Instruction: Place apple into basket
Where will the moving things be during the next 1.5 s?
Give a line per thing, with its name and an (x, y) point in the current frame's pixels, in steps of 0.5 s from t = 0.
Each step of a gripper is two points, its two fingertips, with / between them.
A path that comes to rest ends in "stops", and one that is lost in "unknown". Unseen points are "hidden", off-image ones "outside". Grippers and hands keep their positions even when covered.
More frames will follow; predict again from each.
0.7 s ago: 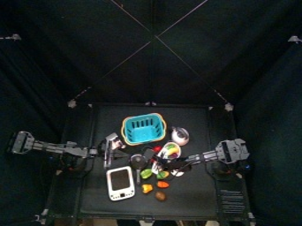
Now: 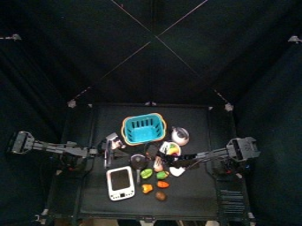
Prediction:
red apple: (155, 158) (149, 132) stops
robot's right gripper: (150, 154)/(154, 145) (146, 136)/(151, 128) stops

